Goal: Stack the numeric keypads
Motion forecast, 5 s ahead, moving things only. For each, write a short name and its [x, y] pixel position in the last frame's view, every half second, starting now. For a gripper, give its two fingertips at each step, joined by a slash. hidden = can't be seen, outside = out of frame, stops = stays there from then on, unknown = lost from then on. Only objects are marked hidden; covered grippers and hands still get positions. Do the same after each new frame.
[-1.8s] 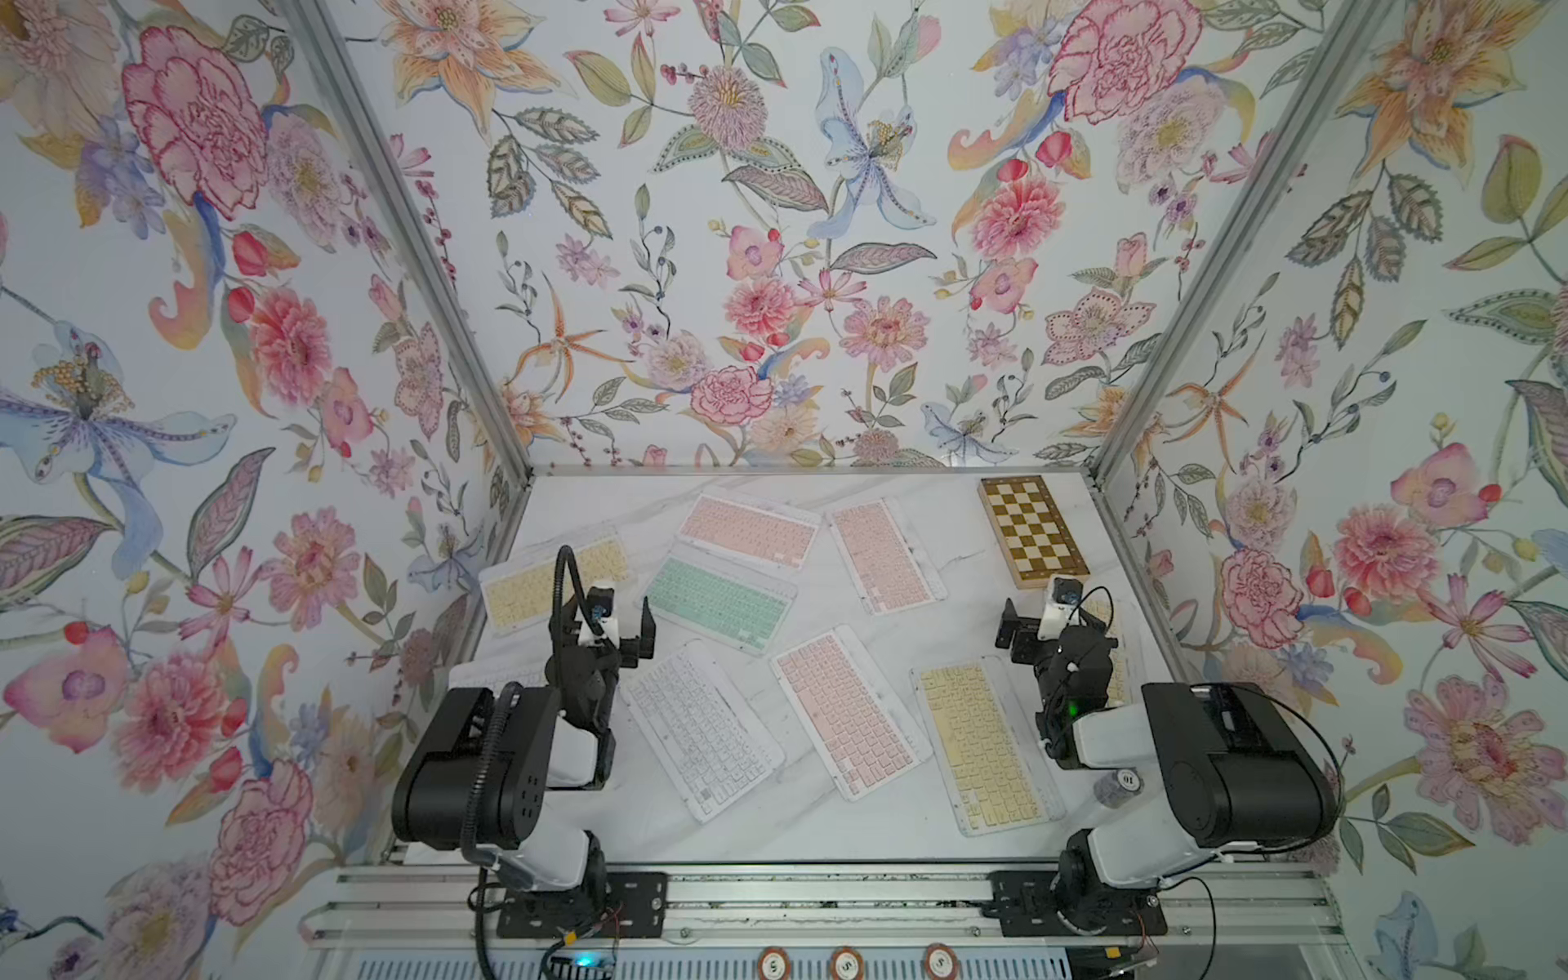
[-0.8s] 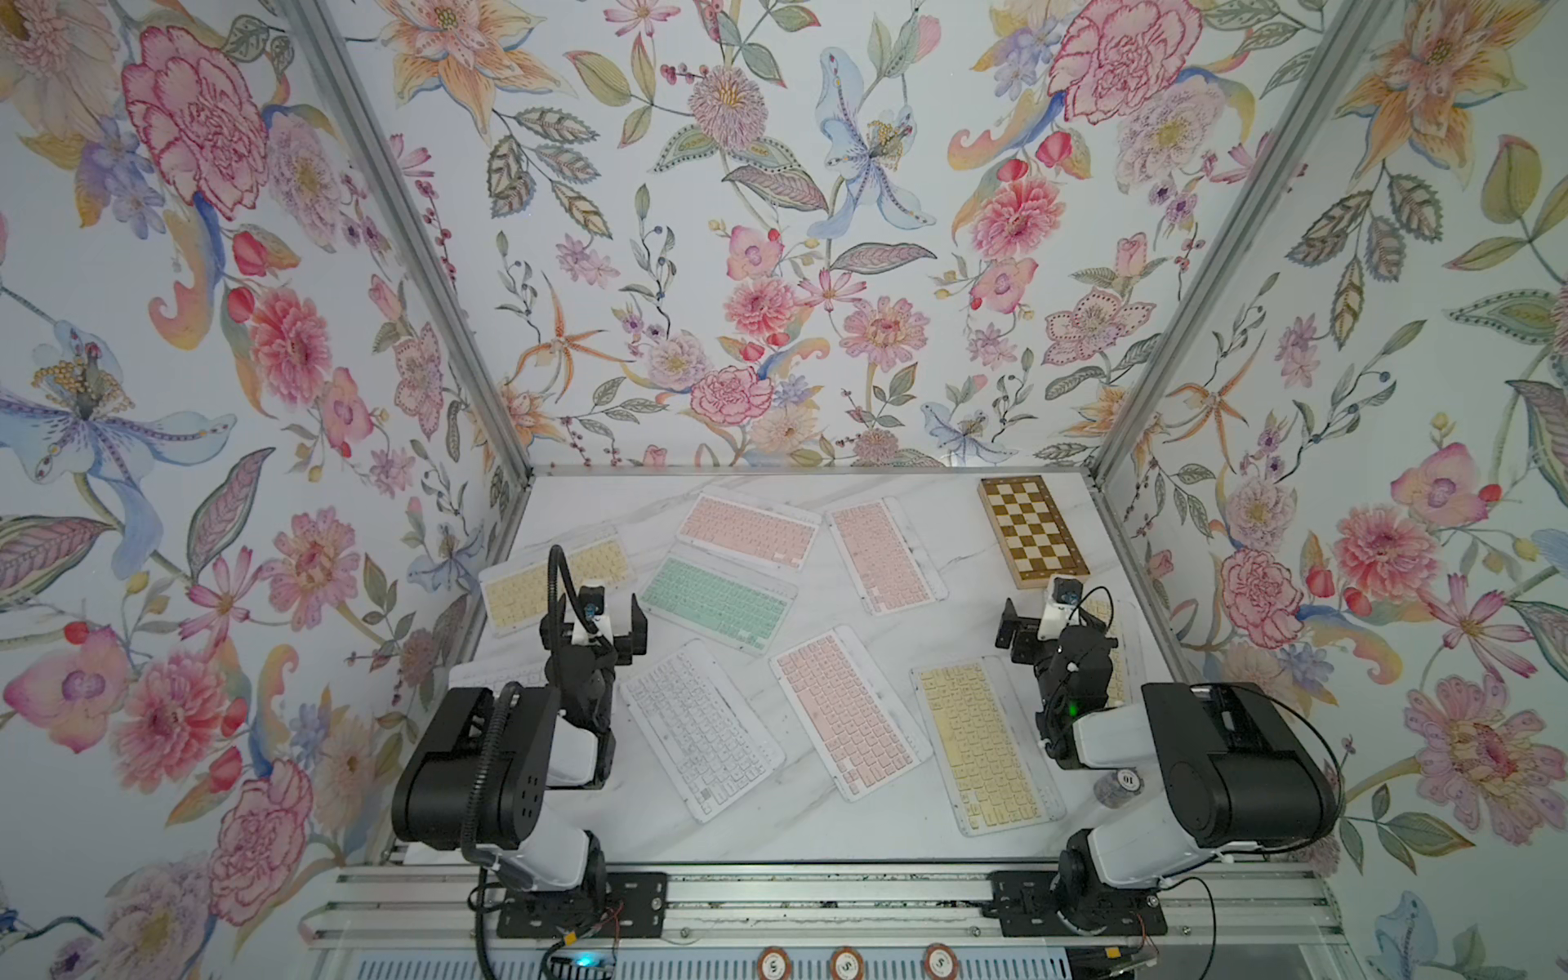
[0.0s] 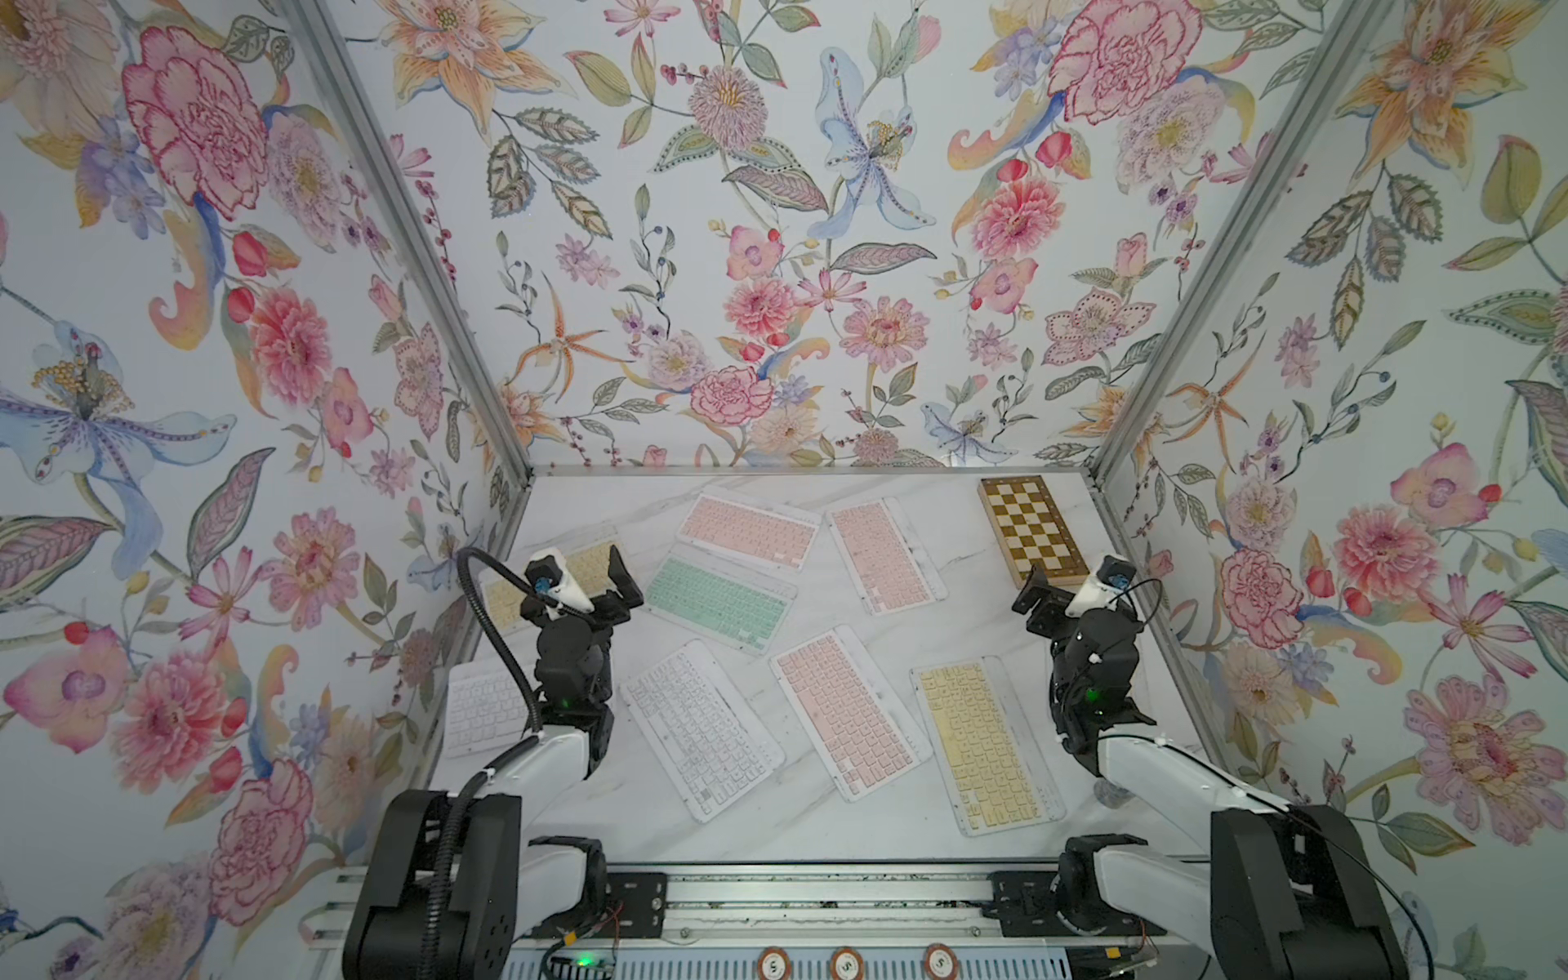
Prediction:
robot's left gripper: [552, 570]/[615, 549] [624, 530]/[684, 515] [726, 550]/[788, 569] [772, 569]/[828, 594] [791, 588]/[842, 604] [802, 602]/[851, 614] [802, 602]/[850, 613] [800, 605]/[847, 615] [788, 615]/[834, 621] [764, 623]/[813, 629] [759, 635]/[808, 640]
robot's right gripper: [1036, 565]/[1100, 587] [1014, 565]/[1062, 596] [946, 609]/[991, 639] [883, 650]/[938, 668] [873, 697]/[930, 722] [870, 729]/[927, 761] [866, 743]/[922, 778] [871, 715]/[923, 755] [868, 671]/[919, 704] [860, 659]/[913, 682] [853, 672]/[908, 690]

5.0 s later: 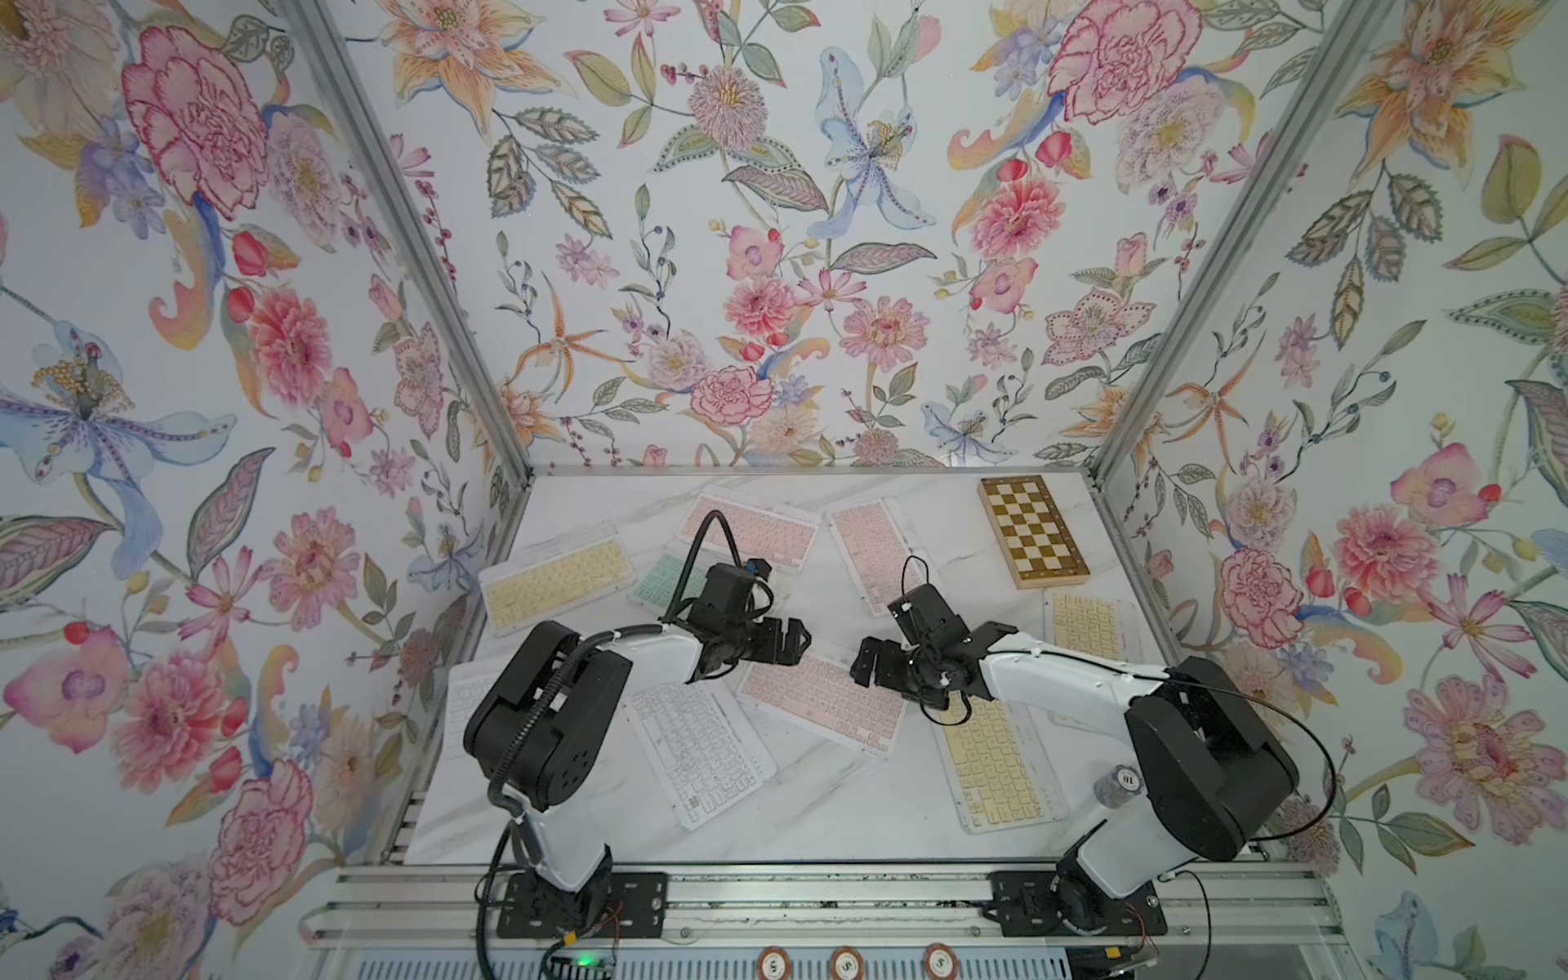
robot's left gripper: [759, 635]/[808, 640] [751, 639]/[802, 645] [766, 640]/[815, 645] [802, 559]/[852, 566] [830, 544]/[875, 546] [843, 555]/[886, 552] [868, 567]/[910, 564] [811, 433]/[858, 432] [810, 477]/[852, 474] [818, 487]/[858, 478] [817, 497]/[858, 486]
robot's right gripper: [853, 672]/[908, 690] [854, 683]/[909, 699] [859, 643]/[912, 662] [898, 581]/[947, 607] [890, 579]/[937, 605] [895, 566]/[938, 594] [916, 551]/[957, 581] [893, 565]/[938, 589] [888, 568]/[932, 591] stops

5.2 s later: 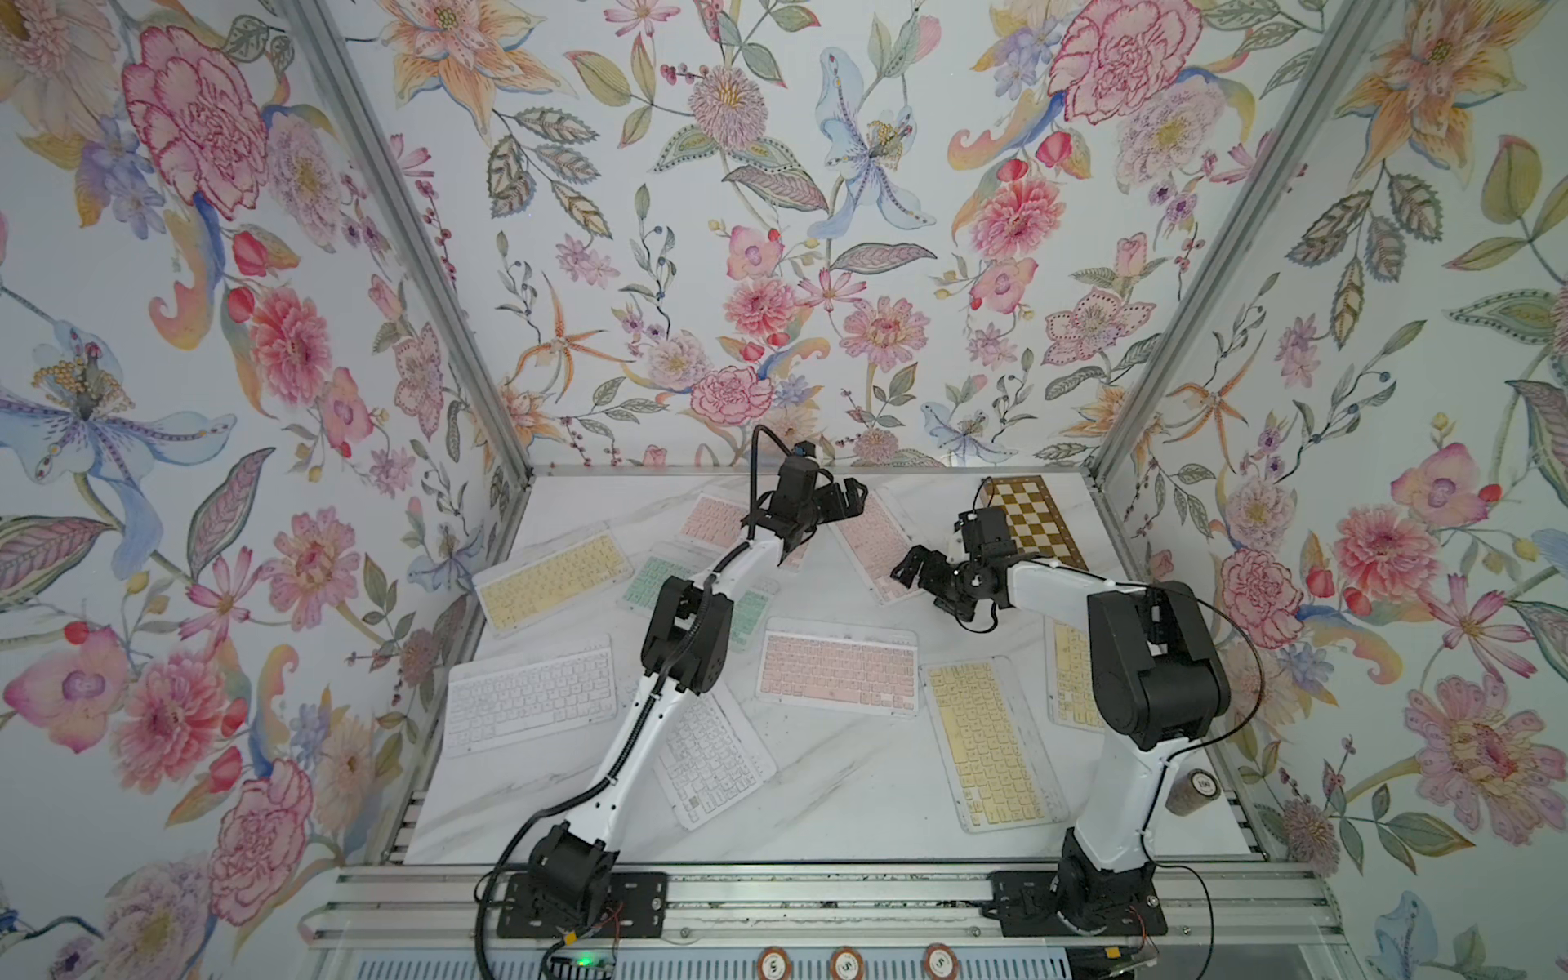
pink keyboard: [882, 546] [894, 556] [907, 563] [911, 567] [908, 567] [906, 566] [898, 569] [884, 573] [870, 578] stops
robot's left gripper: [825, 499]/[865, 490] [835, 508]/[876, 500] [837, 528]/[879, 521] [859, 571]/[902, 566] [831, 520]/[881, 521] [816, 548]/[865, 551] [825, 561]/[872, 559] [812, 575]/[859, 574] [769, 604]/[822, 607] [753, 636]/[805, 636] [763, 635]/[810, 630]
robot's right gripper: [894, 574]/[936, 600] [915, 567]/[956, 597] [928, 556]/[968, 586] [927, 551]/[969, 578] [923, 561]/[968, 584] [922, 559]/[967, 581] [919, 552]/[964, 573] [905, 562]/[952, 579] [888, 614]/[939, 626] [869, 631]/[916, 643] [872, 632]/[915, 650]

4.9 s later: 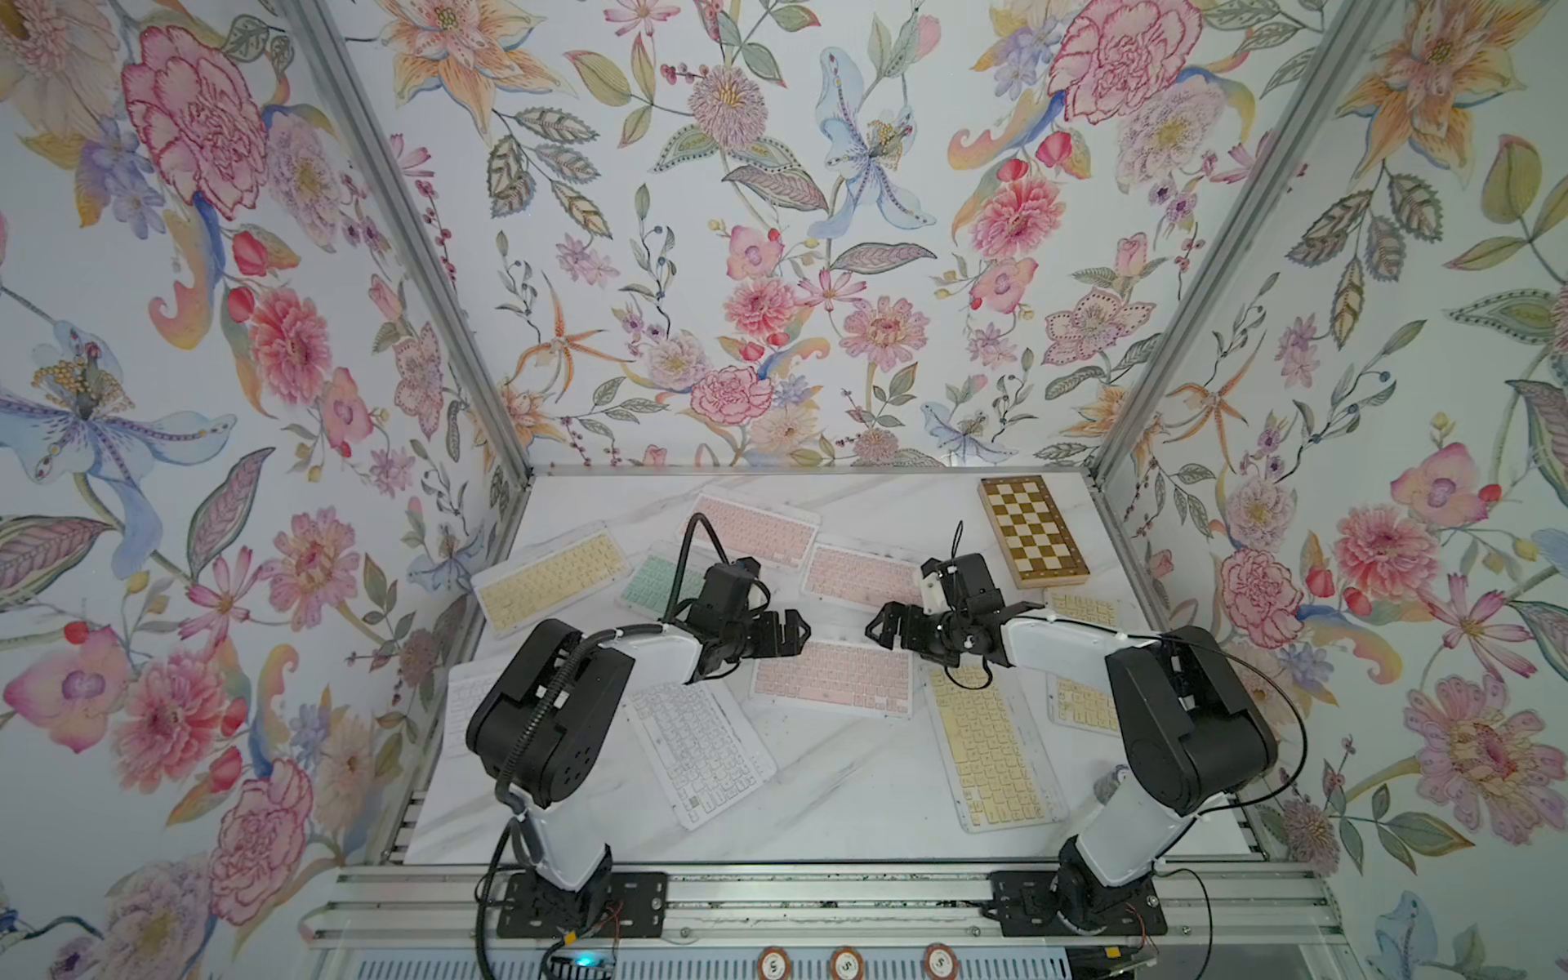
pink keyboard: [833, 671] [836, 670] [841, 666] [845, 660] [847, 657] [850, 648] [854, 637] [863, 631] stops
robot's left gripper: [761, 637]/[809, 632] [765, 634]/[811, 627] [769, 629]/[814, 619] [770, 628]/[813, 616] [771, 627]/[814, 614] [773, 624]/[815, 609] [775, 622]/[815, 605] [781, 623]/[819, 604] [786, 625]/[822, 604] stops
robot's right gripper: [867, 632]/[912, 647] [879, 626]/[916, 649] [885, 617]/[919, 643] [889, 605]/[920, 631] [890, 600]/[921, 627] [893, 585]/[922, 612] [895, 567]/[921, 593] [897, 550]/[915, 578] [898, 561]/[913, 596] [910, 583]/[924, 602] [926, 603]/[932, 609]

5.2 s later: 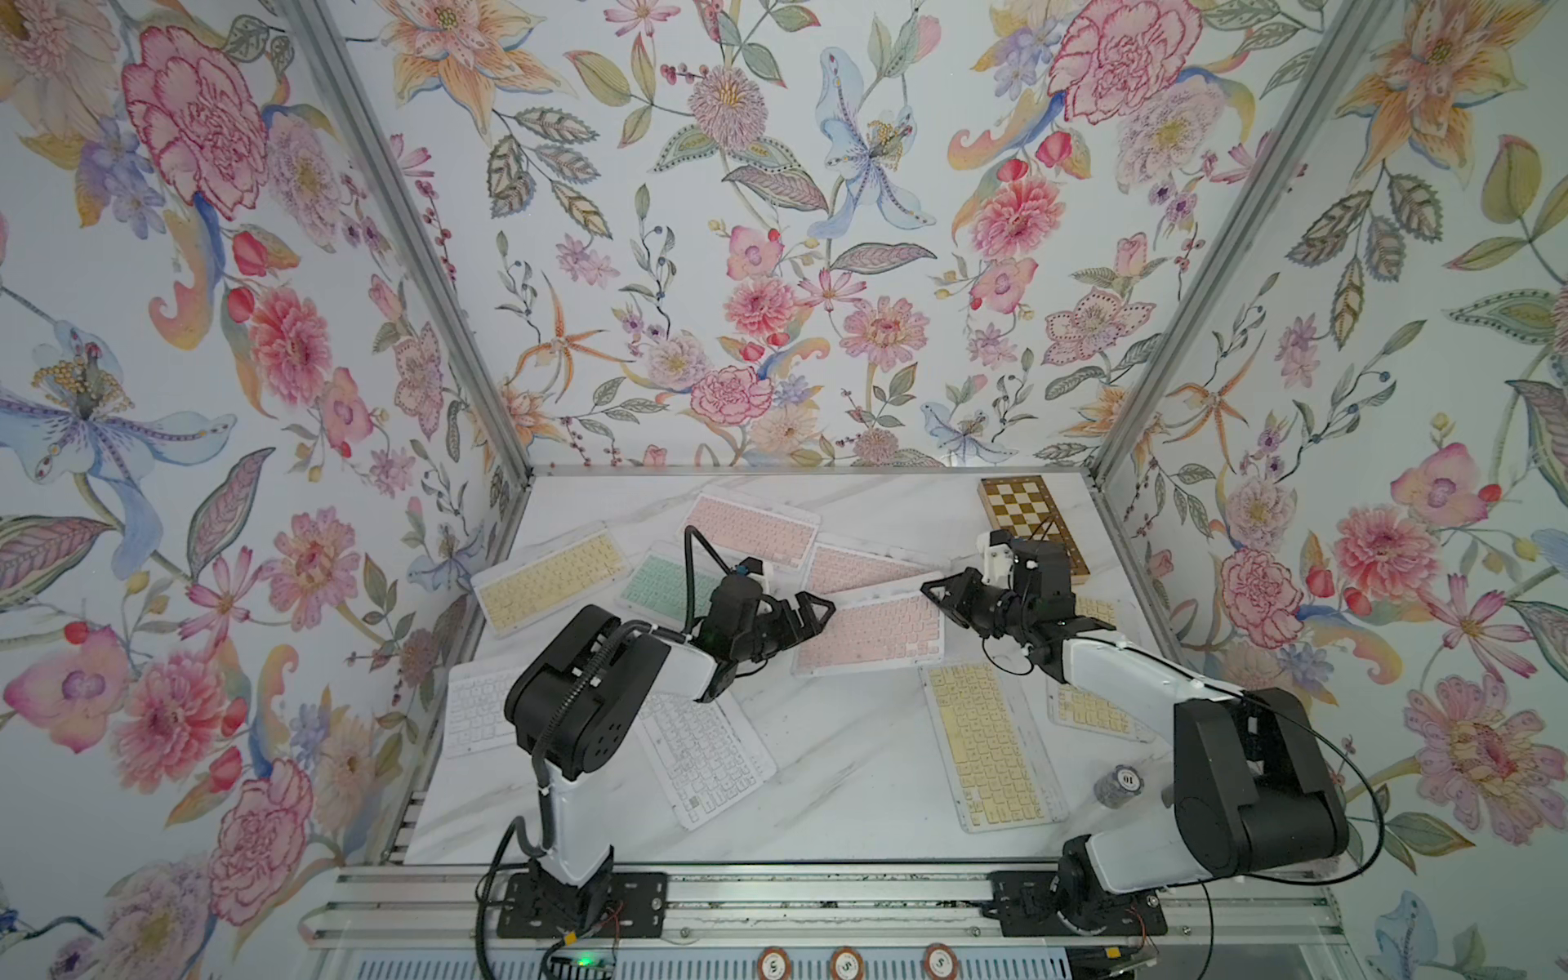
pink keyboard: [872, 627] [896, 595] [898, 568] [890, 558] [885, 556] [881, 558] [880, 562] [882, 572] stops
robot's left gripper: [795, 626]/[832, 606] [787, 572]/[827, 555] [802, 550]/[842, 534] [798, 562]/[837, 545] stops
robot's right gripper: [926, 588]/[927, 590] [955, 552]/[956, 554] [956, 539]/[956, 542] [947, 530]/[949, 533] [942, 528]/[943, 530] [937, 530]/[938, 532] [935, 538]/[937, 544] [933, 552]/[941, 564] [932, 556]/[945, 573] [938, 560]/[955, 577] [938, 541]/[973, 571]

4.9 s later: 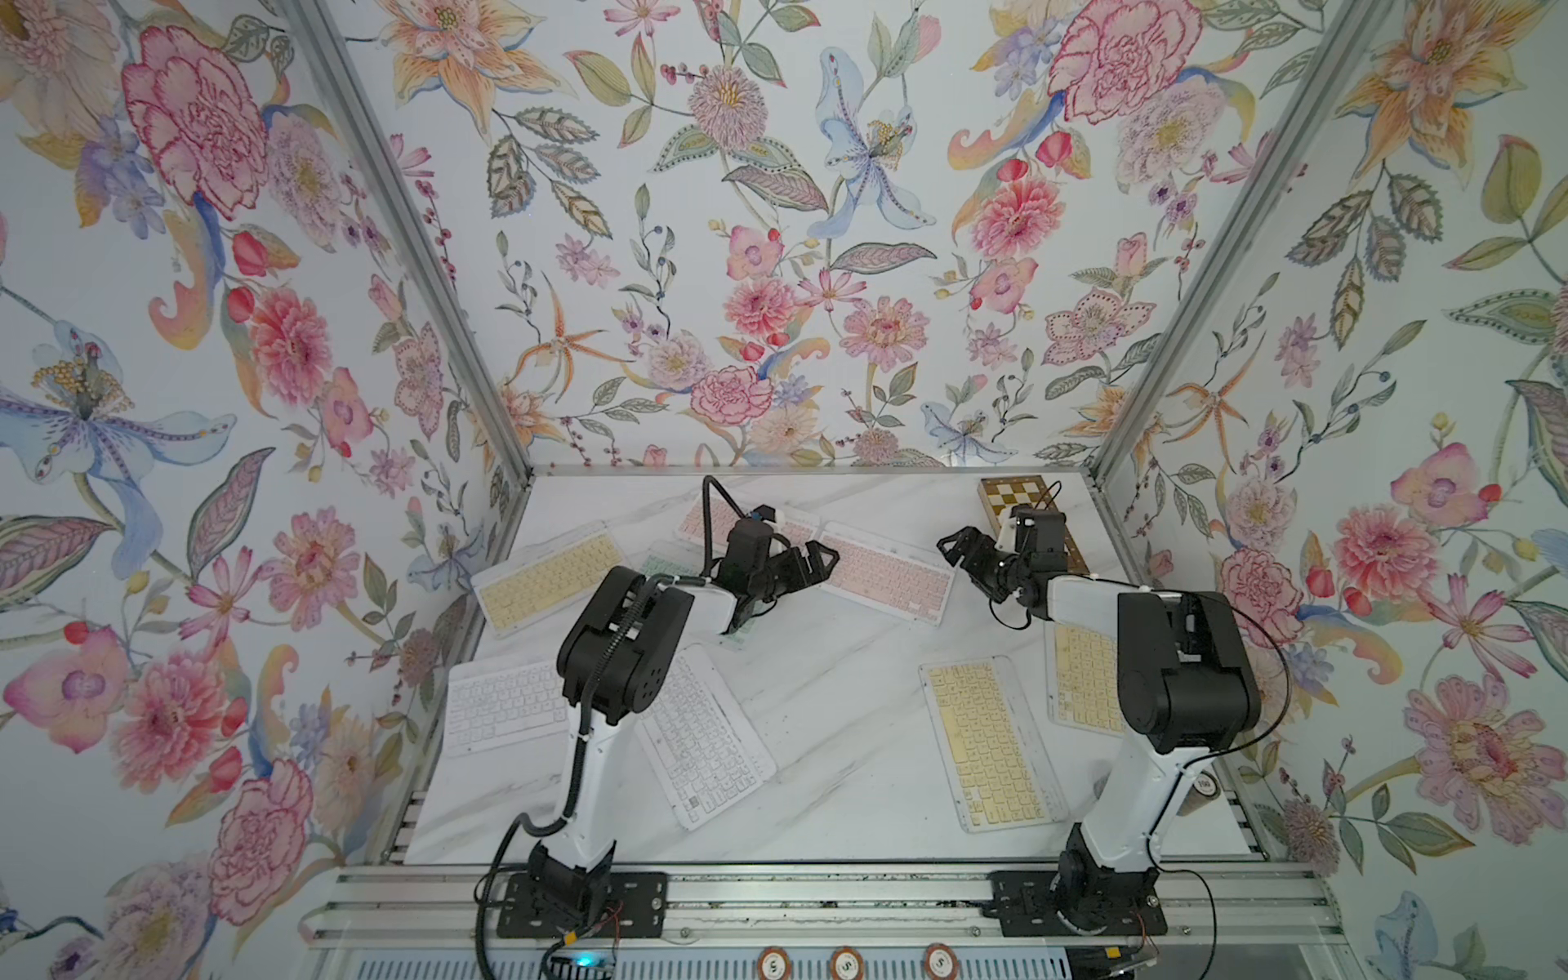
yellow keyboard: [990, 745] [990, 745] [990, 745] [990, 745] [990, 745] [986, 745] [976, 744] [970, 742] [967, 739] [950, 722] [920, 702]
robot's left gripper: [798, 570]/[835, 555] [794, 575]/[834, 560] [798, 576]/[837, 562] [804, 578]/[843, 564] [788, 586]/[834, 577] [845, 630]/[892, 629] [844, 643]/[889, 639] [832, 644]/[876, 639] [837, 641]/[880, 636] [820, 644]/[861, 636] [795, 633]/[835, 622]
robot's right gripper: [940, 544]/[970, 571] [915, 570]/[956, 596] [910, 551]/[950, 577] [913, 542]/[952, 568] [946, 555]/[992, 583] [969, 660]/[1023, 692] [919, 643]/[972, 669] [951, 637]/[1004, 669] [942, 691]/[999, 721] [926, 690]/[983, 719] [860, 640]/[912, 663]

